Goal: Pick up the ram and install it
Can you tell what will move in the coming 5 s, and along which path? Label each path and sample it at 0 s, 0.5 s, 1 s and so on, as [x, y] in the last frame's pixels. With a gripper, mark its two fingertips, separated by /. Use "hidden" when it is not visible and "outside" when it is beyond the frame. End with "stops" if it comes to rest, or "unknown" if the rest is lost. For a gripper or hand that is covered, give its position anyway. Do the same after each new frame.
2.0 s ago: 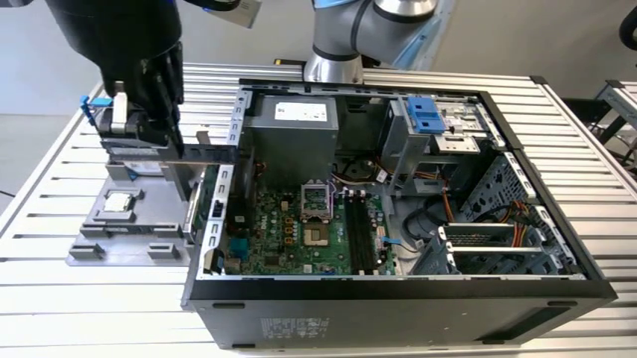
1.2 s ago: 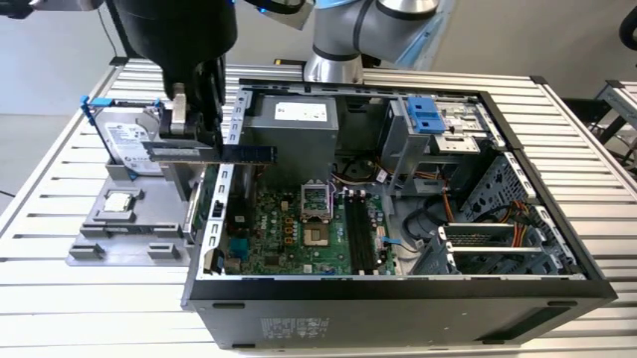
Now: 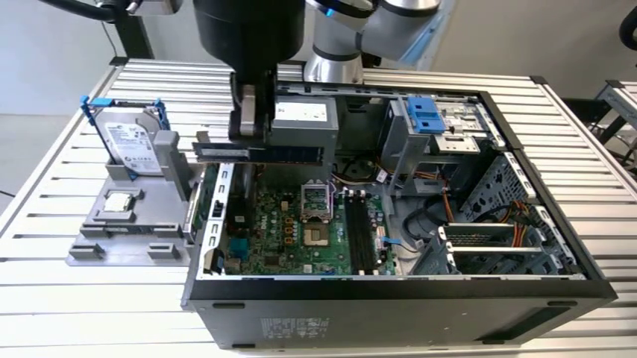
RAM stick: [259, 154] [278, 154] [296, 154] [315, 154] [336, 155] [358, 155] [369, 155] [380, 154] [391, 153] [390, 143] [387, 135]
gripper: [264, 153]/[264, 153] [283, 154]/[283, 154] [302, 154]/[302, 154] [320, 154]/[320, 154] [341, 155]/[341, 155] [361, 155]/[361, 155] [382, 156]/[382, 156] [394, 155]/[394, 155] [394, 154]/[394, 154] [391, 144]/[391, 144] [388, 135]/[388, 135]

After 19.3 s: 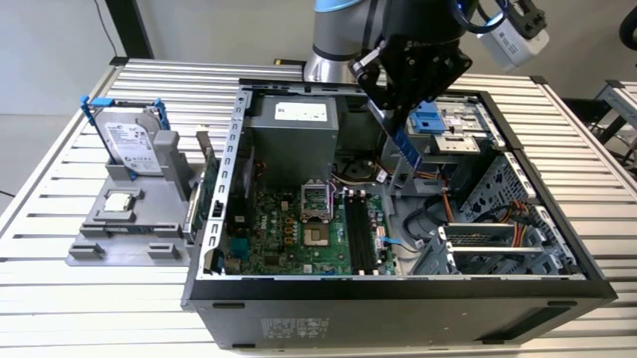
RAM stick: [393, 130] [394, 132] [394, 133] [395, 134] [395, 135] [394, 141] [394, 146] [392, 152] [392, 157] [391, 160] [391, 162]
gripper: [393, 129]/[393, 129] [393, 129]/[393, 129] [393, 129]/[393, 129] [393, 129]/[393, 129] [393, 129]/[393, 129] [392, 133]/[392, 133] [392, 138]/[392, 138] [391, 144]/[391, 144] [390, 148]/[390, 148] stops

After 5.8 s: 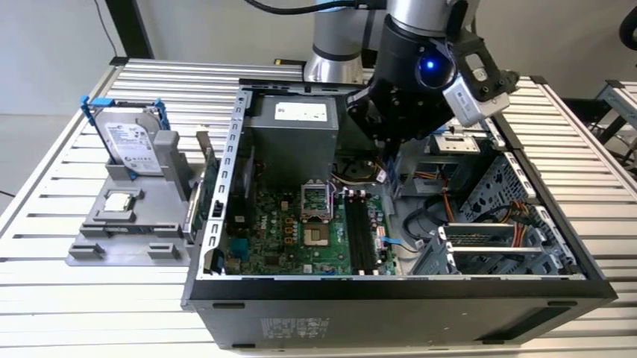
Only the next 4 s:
RAM stick: [389, 169] [387, 173] [386, 177] [385, 180] [384, 183] [383, 186] [382, 188] stops
gripper: [387, 157]/[387, 157] [386, 161]/[386, 161] [384, 165]/[384, 165] [384, 166]/[384, 166] [382, 171]/[382, 171] [382, 175]/[382, 175] [381, 178]/[381, 178] stops

